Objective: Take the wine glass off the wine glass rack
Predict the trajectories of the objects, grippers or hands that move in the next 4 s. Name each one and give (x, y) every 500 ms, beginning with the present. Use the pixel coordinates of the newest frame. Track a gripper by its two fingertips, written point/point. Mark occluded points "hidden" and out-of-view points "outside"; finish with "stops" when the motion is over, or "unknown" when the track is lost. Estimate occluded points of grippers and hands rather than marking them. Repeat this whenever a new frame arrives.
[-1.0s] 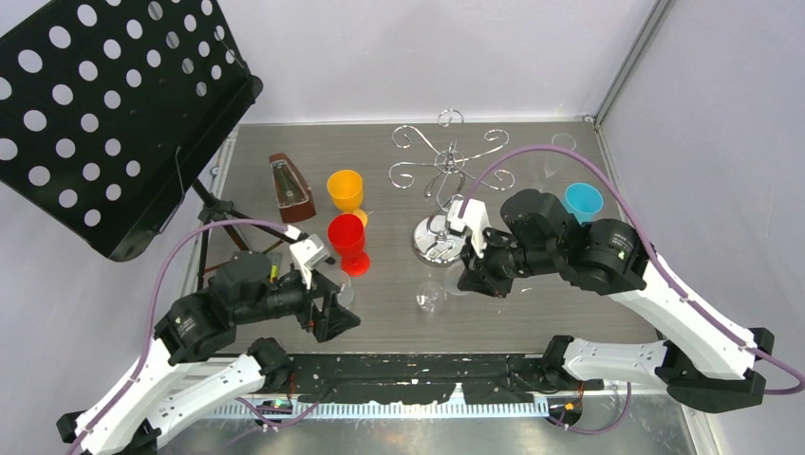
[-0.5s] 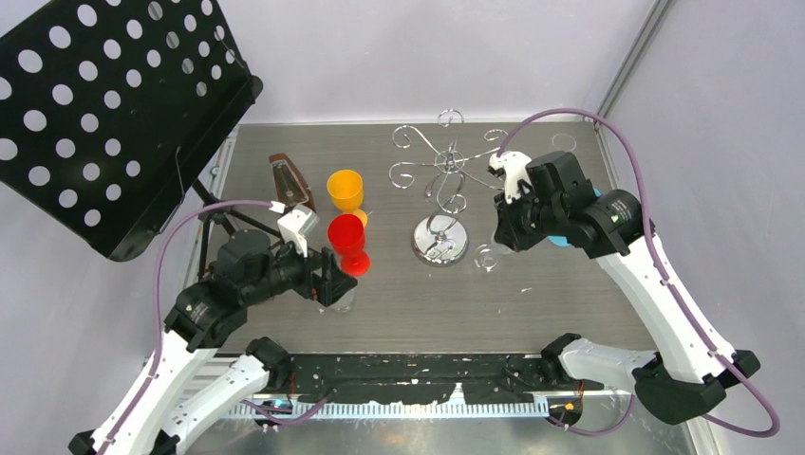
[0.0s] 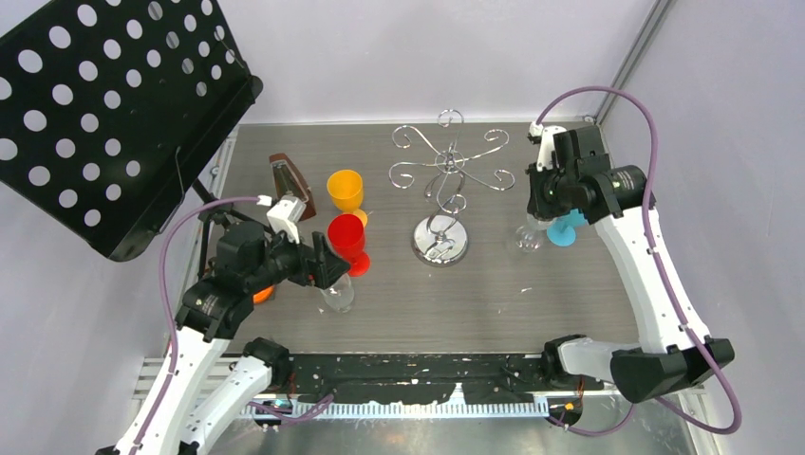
clear wine glass: (533, 227) (532, 219) (531, 210) (531, 205) stops
robot's right gripper: (532, 210)/(533, 209) (528, 187)/(529, 187) (528, 183)/(529, 183) (527, 185)/(528, 185) (526, 183)/(534, 183) (531, 160)/(550, 159) (540, 168)/(573, 169) (529, 205)/(567, 204) (521, 229)/(557, 231)

